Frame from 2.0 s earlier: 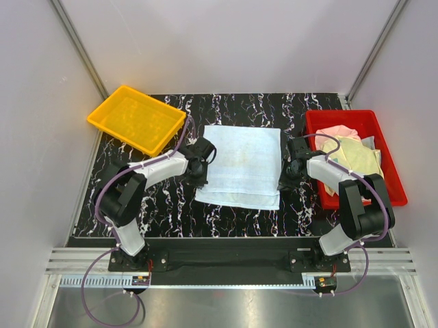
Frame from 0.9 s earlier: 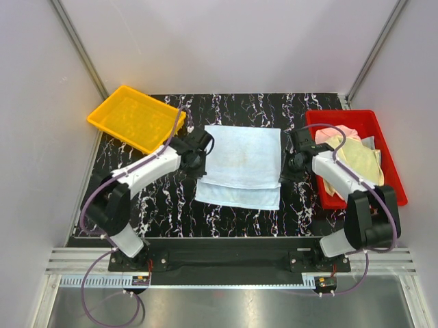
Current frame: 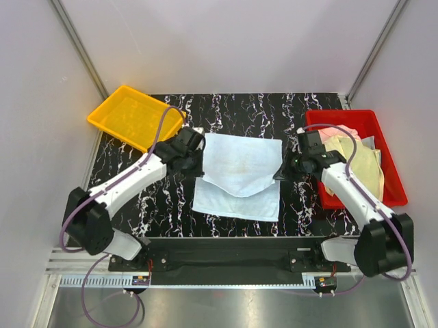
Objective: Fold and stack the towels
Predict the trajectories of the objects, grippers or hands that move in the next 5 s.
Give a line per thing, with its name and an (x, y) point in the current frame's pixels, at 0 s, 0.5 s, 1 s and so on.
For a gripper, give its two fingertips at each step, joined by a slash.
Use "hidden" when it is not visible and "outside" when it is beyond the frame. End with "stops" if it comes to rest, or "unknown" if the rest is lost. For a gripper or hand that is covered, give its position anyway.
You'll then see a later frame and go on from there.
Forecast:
light blue towel: (239, 177) (239, 181) (239, 184) (239, 184) (239, 184) (239, 184) (239, 184) (239, 184) (237, 183) (239, 141) (243, 100)
robot's left gripper: (201, 176)/(201, 176) (192, 211)/(192, 211) (192, 211)/(195, 211) (189, 209)/(198, 209) (191, 209)/(199, 209) (197, 207)/(202, 207) (201, 207)/(201, 207) (201, 207)/(201, 207) (196, 207)/(196, 207) (207, 169)/(207, 169) (206, 93)/(206, 93)
robot's right gripper: (275, 178)/(275, 178) (278, 218)/(278, 218) (279, 215)/(280, 215) (276, 213)/(283, 217) (276, 216)/(283, 220) (276, 217)/(283, 220) (274, 216)/(280, 219) (274, 218)/(275, 218) (277, 208)/(277, 208) (269, 152)/(269, 152) (285, 85)/(285, 85)

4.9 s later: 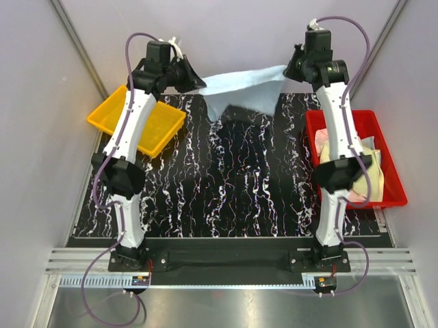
light blue towel: (243, 92) (240, 155) (236, 177) (235, 182) (235, 182) (235, 182) (234, 181) (234, 174) (233, 162) (232, 157) (231, 161)
robot's left gripper: (206, 85)/(206, 85) (202, 181)/(202, 181) (190, 211)/(200, 210) (196, 160)/(207, 159) (196, 143)/(206, 143) (191, 144)/(200, 147) (192, 144)/(196, 146) (196, 140)/(196, 140) (195, 118)/(195, 118) (193, 127)/(193, 127) (187, 138)/(187, 138)
robot's right gripper: (285, 74)/(285, 74) (280, 170)/(280, 170) (273, 204)/(281, 207) (263, 157)/(265, 157) (265, 145)/(268, 145) (263, 138)/(270, 137) (265, 142)/(267, 142) (269, 137)/(269, 137) (272, 116)/(272, 116) (274, 121)/(274, 121) (272, 144)/(272, 144)

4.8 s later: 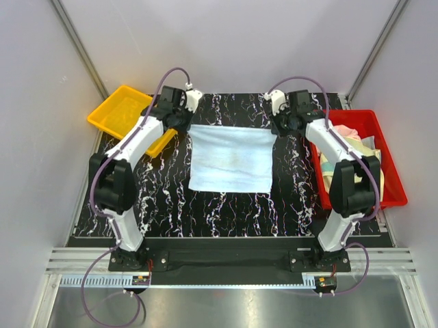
light blue towel: (231, 159) (232, 163) (232, 168) (232, 172) (232, 172) (232, 172) (232, 172) (232, 172) (229, 172) (224, 177) (225, 177)
robot's left gripper: (189, 128)/(189, 128) (187, 152)/(187, 152) (187, 172)/(188, 173) (183, 165)/(189, 167) (186, 185)/(197, 185) (189, 186)/(200, 186) (188, 185)/(199, 182) (192, 186)/(194, 186) (189, 174)/(189, 174) (182, 187)/(182, 187) (183, 170)/(189, 169)
robot's right gripper: (273, 132)/(273, 132) (273, 156)/(273, 156) (274, 172)/(274, 172) (270, 167)/(275, 165) (267, 175)/(279, 176) (268, 186)/(279, 188) (267, 186)/(276, 189) (268, 185)/(276, 188) (265, 178)/(265, 178) (261, 196)/(263, 197) (260, 181)/(262, 182)

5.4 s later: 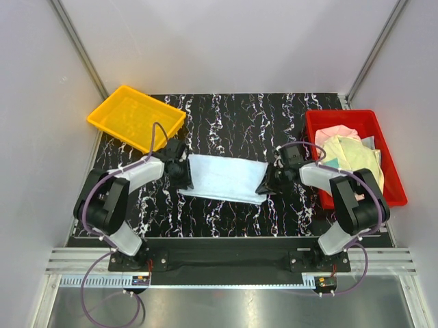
light blue towel: (225, 178) (225, 179) (225, 184) (226, 186) (228, 188) (228, 188) (225, 186) (204, 171) (175, 146) (167, 132) (156, 125)
robot's left gripper: (187, 188)/(192, 187) (187, 185)/(194, 184) (179, 197)/(186, 195) (179, 181)/(189, 178) (179, 181)/(190, 179) (188, 182)/(196, 180) (190, 179)/(190, 179) (174, 151)/(174, 151) (148, 121)/(148, 121) (136, 110)/(136, 110) (123, 108)/(123, 108)
robot's right gripper: (257, 192)/(259, 192) (241, 186)/(244, 186) (239, 203)/(241, 204) (252, 207)/(254, 207) (259, 210)/(263, 212) (259, 203)/(265, 204) (260, 203)/(265, 205) (258, 198)/(264, 199) (255, 193)/(262, 194) (253, 189)/(260, 189) (250, 186)/(256, 186)

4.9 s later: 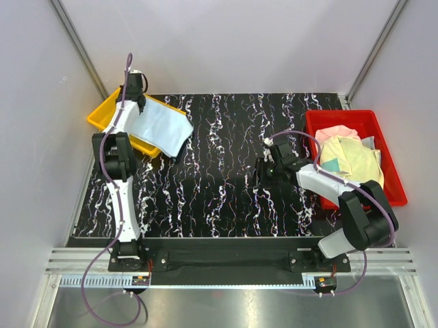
light blue towel: (157, 126) (149, 124) (144, 122) (140, 122) stops
yellow and teal towel: (352, 166) (352, 166) (352, 166) (352, 166) (352, 166) (352, 166) (352, 166) (351, 165) (343, 124) (298, 164) (255, 202)
robot's left gripper: (125, 107)/(125, 107) (122, 110)/(122, 110) (118, 109)/(118, 109) (107, 107)/(122, 108) (126, 78)/(150, 78) (167, 140)/(189, 143) (174, 150)/(194, 153) (179, 151)/(198, 155) (176, 150)/(194, 150) (165, 153)/(185, 152) (182, 157)/(197, 156)
robot's right gripper: (250, 186)/(257, 186) (248, 185)/(255, 186) (246, 185)/(253, 186) (245, 184)/(252, 185) (240, 163)/(258, 166) (321, 122)/(340, 134) (337, 154)/(348, 164) (338, 157)/(338, 157) (315, 80)/(315, 80) (234, 187)/(234, 187) (223, 196)/(233, 195)

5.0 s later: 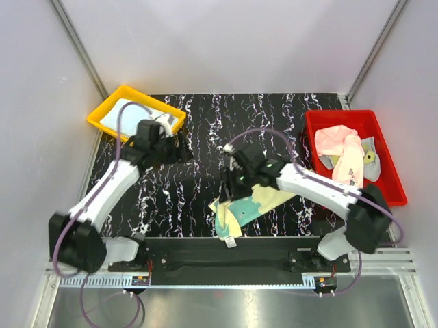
yellow and teal towel: (255, 202) (253, 202) (252, 198) (236, 195) (224, 200) (224, 200) (224, 200) (224, 200) (224, 198) (224, 197) (219, 195)
robot's left gripper: (178, 157)/(194, 156) (237, 162)/(246, 166) (247, 184)/(257, 190) (234, 183)/(240, 186) (215, 169)/(225, 172) (219, 153)/(228, 157) (228, 154)/(235, 158) (231, 156)/(236, 158) (235, 157)/(235, 157) (227, 157)/(227, 157) (210, 143)/(210, 143)
robot's right gripper: (221, 201)/(230, 199) (265, 162)/(277, 163) (268, 167)/(278, 169) (268, 170)/(278, 172) (261, 169)/(271, 171) (258, 168)/(268, 170) (257, 169)/(267, 171) (257, 169)/(266, 171) (256, 169)/(266, 170) (259, 151)/(268, 154) (255, 150)/(264, 153)

